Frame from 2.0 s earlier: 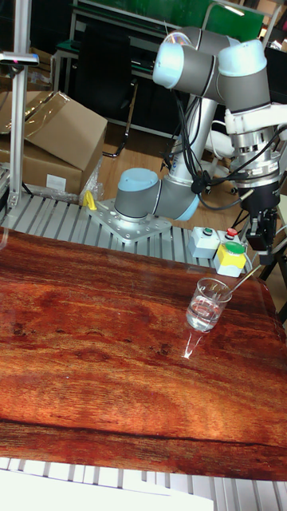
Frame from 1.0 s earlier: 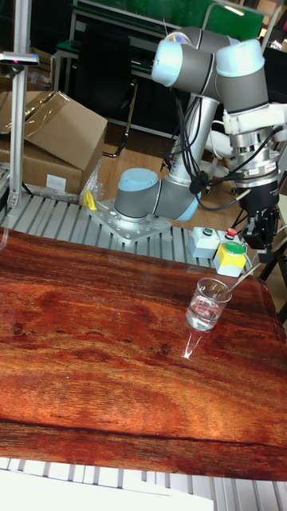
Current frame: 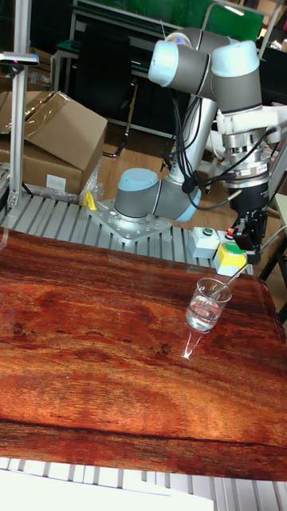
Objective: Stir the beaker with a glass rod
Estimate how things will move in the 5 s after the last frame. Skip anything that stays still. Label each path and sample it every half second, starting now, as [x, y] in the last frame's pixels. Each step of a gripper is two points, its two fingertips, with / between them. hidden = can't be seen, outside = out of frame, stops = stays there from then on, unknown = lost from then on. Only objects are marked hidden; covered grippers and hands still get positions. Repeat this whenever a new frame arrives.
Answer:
glass stirring rod: [240, 272] [239, 273] [239, 275] [237, 275] [235, 275] [233, 275] [243, 274] [237, 277] [232, 279] [229, 281] [227, 283]
glass beaker with clear liquid: [209, 305] [209, 305] [209, 305] [209, 305] [209, 305] [209, 305] [209, 305] [209, 305] [205, 303] [201, 302] [199, 300]
black two-finger gripper: [252, 263]/[255, 260] [251, 264]/[255, 262] [251, 266]/[254, 263] [249, 266]/[252, 264] [247, 266]/[250, 264] [245, 266]/[248, 264] [255, 264]/[259, 262] [249, 268]/[252, 266] [245, 271]/[248, 269] [242, 274]/[245, 272] [241, 277]/[244, 274]

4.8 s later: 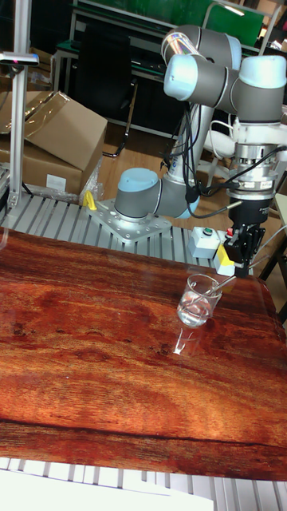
glass beaker with clear liquid: [199, 300] [199, 300] [198, 300] [195, 300] [192, 299] stops
black two-finger gripper: [240, 276]/[243, 273] [242, 278]/[245, 276] [243, 280]/[246, 277] [240, 279]/[243, 276] [237, 278]/[241, 276] [237, 278]/[241, 276] [237, 278]/[240, 276] [237, 279]/[241, 275] [237, 279]/[242, 275] [233, 274]/[239, 270] [224, 264]/[230, 260]

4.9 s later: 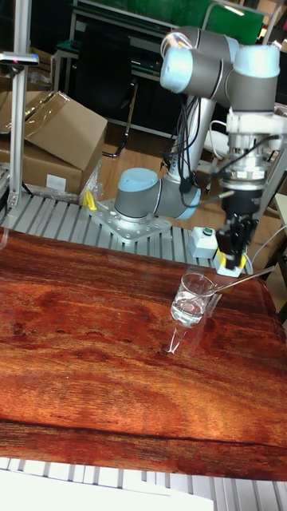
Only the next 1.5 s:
black two-finger gripper: [230, 269]/[236, 265] [201, 242]/[205, 239] [191, 234]/[195, 232] [187, 231]/[191, 230]

